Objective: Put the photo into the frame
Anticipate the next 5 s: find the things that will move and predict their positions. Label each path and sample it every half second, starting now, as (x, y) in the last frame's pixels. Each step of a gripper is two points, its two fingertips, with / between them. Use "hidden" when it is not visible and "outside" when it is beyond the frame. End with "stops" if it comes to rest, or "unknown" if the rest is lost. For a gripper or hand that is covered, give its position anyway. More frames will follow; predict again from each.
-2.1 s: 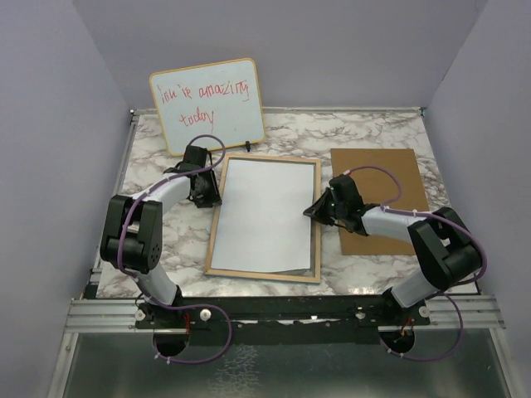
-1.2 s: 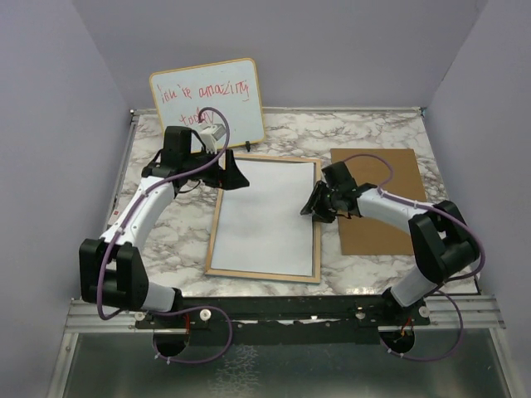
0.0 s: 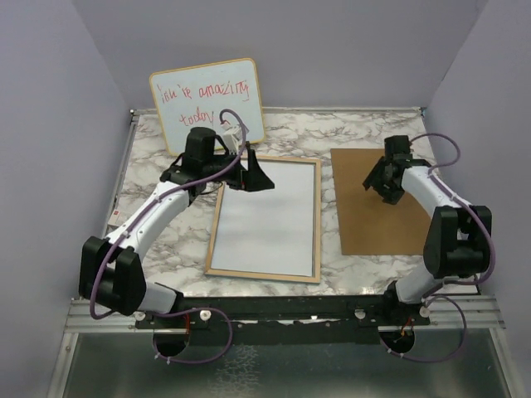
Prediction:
brown backing board: (381, 201) (381, 201) (379, 201) (378, 200) (377, 199) (370, 195) (351, 195) (339, 195) (338, 193) (342, 187) (345, 183)
robot's left gripper: (259, 181)/(274, 184) (317, 189)/(338, 185) (327, 215)/(351, 213) (331, 212)/(356, 208) (335, 209)/(355, 208) (329, 196)/(350, 198) (303, 203)/(322, 205) (291, 206)/(313, 207) (294, 204)/(303, 203) (310, 195)/(318, 191) (319, 184)/(320, 184)
robot's right gripper: (368, 189)/(385, 200) (418, 199)/(436, 218) (416, 205)/(435, 225) (412, 203)/(431, 222) (410, 201)/(427, 220) (401, 205)/(416, 225) (381, 202)/(393, 220) (374, 204)/(385, 223) (373, 205)/(384, 223) (374, 205)/(385, 224) (371, 212)/(382, 231)

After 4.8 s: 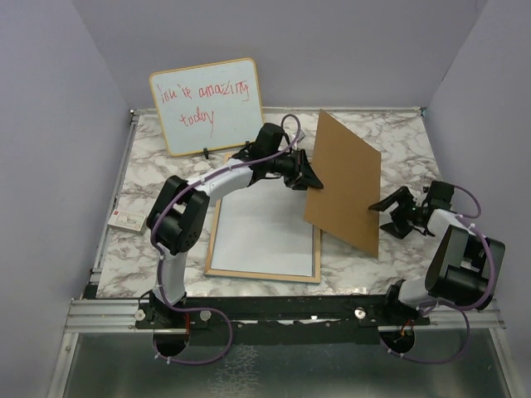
wooden picture frame: (268, 216) (268, 216) (268, 216) (268, 216) (258, 215) (242, 213) (232, 212) (232, 212) (239, 214) (257, 220) (272, 224)
white photo sheet: (267, 216) (267, 216) (267, 216) (267, 216) (258, 215) (242, 213) (232, 212) (232, 212) (239, 214) (257, 220) (272, 224)
brown backing board: (345, 184) (345, 184) (346, 185) (348, 187) (346, 179) (360, 162) (353, 147) (320, 142) (309, 148) (311, 164) (307, 188)
robot's left gripper: (320, 188)/(323, 186) (314, 181)/(314, 181) (334, 170)/(334, 170) (347, 173)/(348, 173) (350, 174)/(354, 177) (342, 139)/(369, 156) (250, 131)/(279, 134) (176, 174)/(203, 167) (184, 193)/(205, 186) (209, 197)/(224, 192) (227, 203)/(234, 199)
robot's right gripper: (371, 209)/(382, 227) (387, 205)/(402, 225) (374, 130)/(394, 150) (362, 133)/(381, 154) (372, 153)/(375, 155) (387, 139)/(387, 140) (378, 133)/(378, 133) (350, 126)/(350, 126) (344, 128)/(344, 128) (345, 146)/(345, 146) (343, 168)/(343, 168)

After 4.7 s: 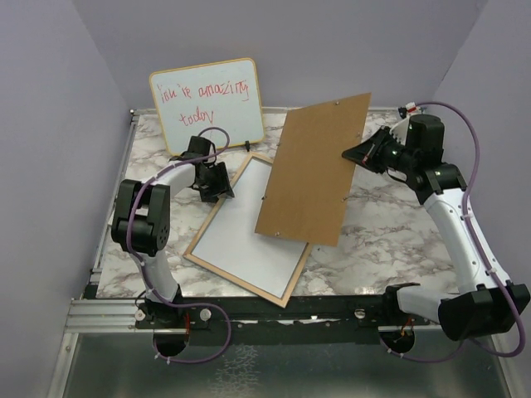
wooden picture frame: (264, 222) (276, 225) (281, 224) (295, 220) stops
white photo sheet: (264, 222) (276, 225) (281, 224) (295, 220) stops
brown backing board: (312, 171) (305, 195) (302, 200) (295, 210) (295, 206) (294, 201) (293, 193) (294, 186) (296, 180) (296, 178) (296, 192)
robot's left gripper: (220, 200)/(233, 195) (229, 205)/(235, 202) (235, 205)/(240, 202) (244, 205)/(249, 203) (247, 197)/(250, 194) (231, 181)/(243, 174) (229, 162)/(245, 156) (233, 174)/(249, 171) (228, 189)/(244, 188) (228, 214)/(245, 214) (216, 171)/(241, 168)
robot's right gripper: (345, 154)/(345, 154) (341, 182)/(341, 182) (340, 183)/(340, 183) (331, 191)/(331, 191) (328, 186)/(328, 187) (329, 184)/(330, 184) (328, 179)/(328, 179) (329, 174)/(330, 174) (333, 166)/(333, 166) (334, 170)/(334, 170) (332, 185)/(332, 185)

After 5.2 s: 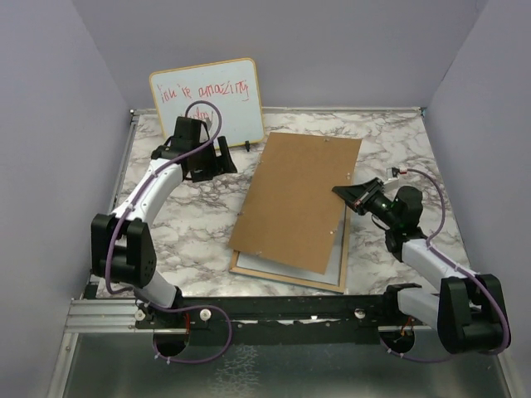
brown backing board: (296, 199) (297, 216) (296, 213) (295, 212) (297, 214) (296, 213) (296, 211) (298, 216) (299, 216) (296, 216) (294, 216)
robot's left gripper: (214, 177)/(236, 170) (226, 187)/(242, 182) (234, 194)/(246, 190) (243, 196)/(250, 193) stops
robot's right gripper: (335, 188)/(335, 189) (336, 201)/(336, 202) (333, 198)/(333, 198) (333, 197)/(333, 197) (335, 201)/(335, 201) (335, 198)/(335, 199) (334, 196)/(334, 196) (334, 199)/(338, 204) (337, 196)/(346, 205) (336, 205)/(340, 209) (334, 200)/(346, 211)

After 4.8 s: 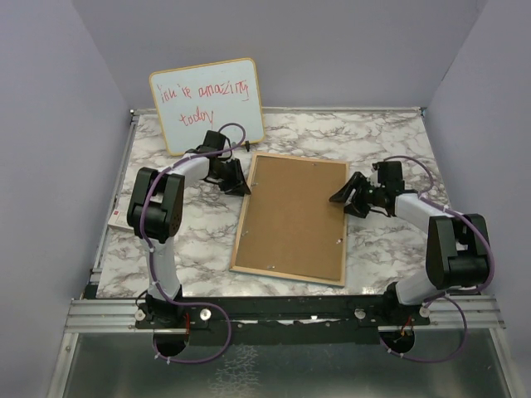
wooden picture frame: (294, 216) (294, 216) (294, 216) (294, 216) (294, 216) (294, 216) (294, 216) (294, 216) (300, 218) (314, 214) (322, 211)
brown backing board: (295, 216) (294, 216) (294, 216) (294, 216) (294, 216) (294, 216) (294, 216) (294, 216) (300, 218) (314, 214) (322, 211)
robot's left gripper: (246, 194)/(250, 192) (246, 196)/(251, 193) (245, 195)/(250, 193) (235, 192)/(250, 186) (234, 198)/(244, 194) (240, 204)/(246, 201) (242, 206)/(248, 203) (239, 205)/(246, 203) (248, 212)/(251, 211) (264, 213)/(266, 212) (272, 211)/(274, 210)
robot's right gripper: (332, 199)/(343, 209) (337, 205)/(347, 213) (334, 203)/(342, 211) (348, 192)/(360, 203) (346, 199)/(352, 204) (339, 205)/(344, 210) (331, 210)/(335, 213) (336, 196)/(344, 202) (311, 213)/(318, 217) (289, 225)/(295, 232) (277, 227)/(283, 235)

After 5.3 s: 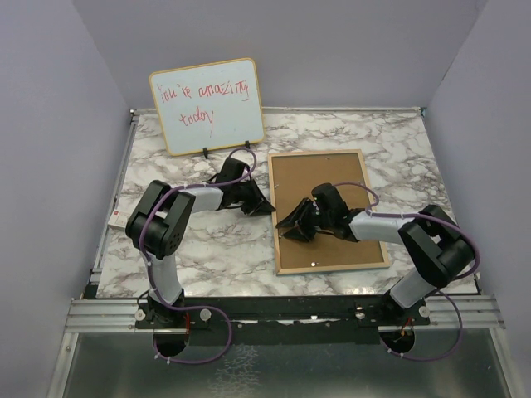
robot's right gripper: (278, 226)/(285, 234) (275, 227)/(284, 238) (272, 225)/(281, 234) (273, 226)/(282, 233) (279, 191)/(289, 198) (276, 186)/(279, 189) (273, 184)/(277, 187) (271, 182)/(274, 185) (270, 182)/(275, 186) (269, 182)/(275, 186) (273, 167)/(280, 174)

